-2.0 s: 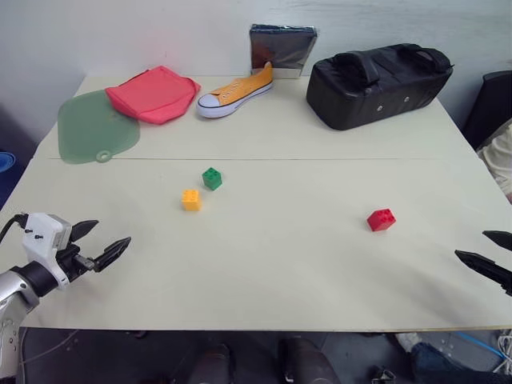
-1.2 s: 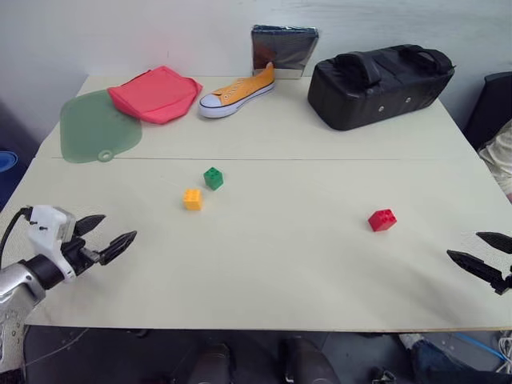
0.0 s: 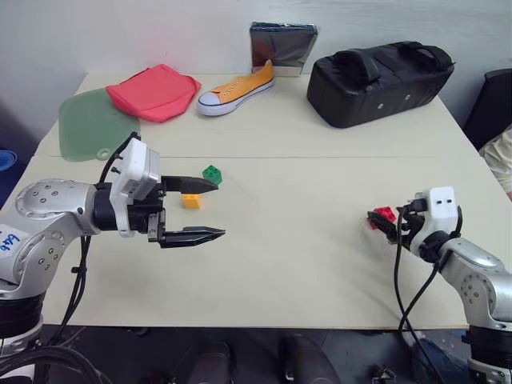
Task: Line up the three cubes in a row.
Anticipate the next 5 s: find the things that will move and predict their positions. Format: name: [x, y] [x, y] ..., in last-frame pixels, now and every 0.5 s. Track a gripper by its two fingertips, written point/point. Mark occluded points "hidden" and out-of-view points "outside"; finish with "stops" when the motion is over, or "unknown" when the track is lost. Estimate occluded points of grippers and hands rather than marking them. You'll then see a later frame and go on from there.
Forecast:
red cube: [382, 220] [384, 216] [350, 238] [338, 252] [338, 252] [338, 252] [344, 254] stops
green cube: [213, 176] [213, 176] [213, 176] [213, 176] [213, 176] [213, 176] [220, 174] [220, 174] [220, 171] [221, 169] [224, 158]
yellow cube: [192, 198] [192, 198] [192, 198] [192, 198] [192, 198] [192, 198] [199, 194] stops
left gripper: [218, 188]/[226, 232] [220, 187]/[226, 232] [229, 209]/[226, 256] [229, 211]/[225, 259] [228, 210]/[224, 258] [218, 214]/[218, 257] [155, 207]/[175, 234] [188, 165]/[209, 186] [201, 163]/[218, 178] [213, 162]/[225, 172] [222, 151]/[230, 165]
right gripper: [396, 208]/[367, 212] [393, 209]/[374, 215] [347, 225]/[343, 244] [334, 239]/[332, 260] [334, 242]/[333, 266] [359, 226]/[360, 262] [345, 180]/[342, 226] [328, 176]/[322, 224] [326, 179]/[319, 227] [324, 182]/[316, 230] [329, 194]/[321, 241]

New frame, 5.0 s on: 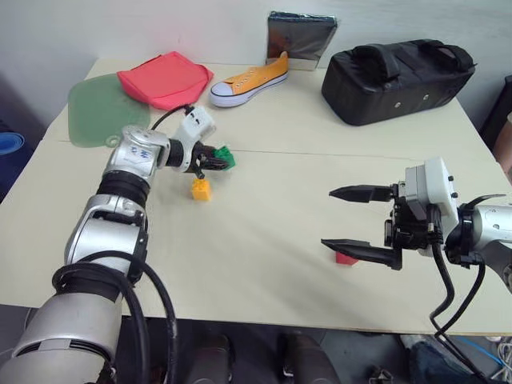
green cube: [224, 158] [277, 232] [284, 252] [299, 245] [305, 249] [302, 248] [302, 248] [305, 249] stops
yellow cube: [201, 190] hidden [206, 190] [206, 190] [206, 190] [203, 190] [204, 190] [206, 190] [206, 190] [210, 190] [233, 212]
left gripper: [222, 151]/[230, 165] [277, 221]/[279, 242] [283, 242]/[285, 260] [299, 234]/[300, 254] [302, 238]/[301, 262] [253, 202]/[258, 236] [162, 229]/[184, 250] [183, 185]/[214, 195] [197, 180]/[231, 188] [202, 182]/[220, 186] [241, 202]/[247, 219]
right gripper: [329, 194]/[321, 241] [353, 228]/[349, 274] [357, 237]/[354, 286] [353, 236]/[350, 283] [348, 229]/[343, 274] [343, 227]/[339, 273] [334, 211]/[332, 256] [326, 203]/[324, 247] [322, 200]/[318, 245] [322, 198]/[318, 242] [325, 210]/[321, 254]

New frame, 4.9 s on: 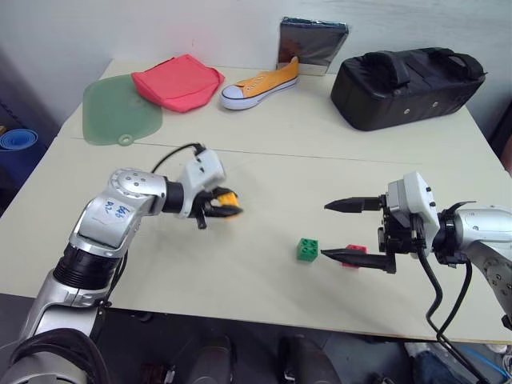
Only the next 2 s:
yellow cube: [228, 205] [251, 242] stops
left gripper: [235, 193]/[243, 210] [263, 237]/[261, 255] [265, 237]/[263, 255] [264, 232]/[260, 264] [200, 203]/[196, 245]
right gripper: [324, 207]/[321, 251] [327, 221]/[324, 266] [329, 218]/[324, 264] [327, 214]/[322, 260] [392, 221]/[390, 262]

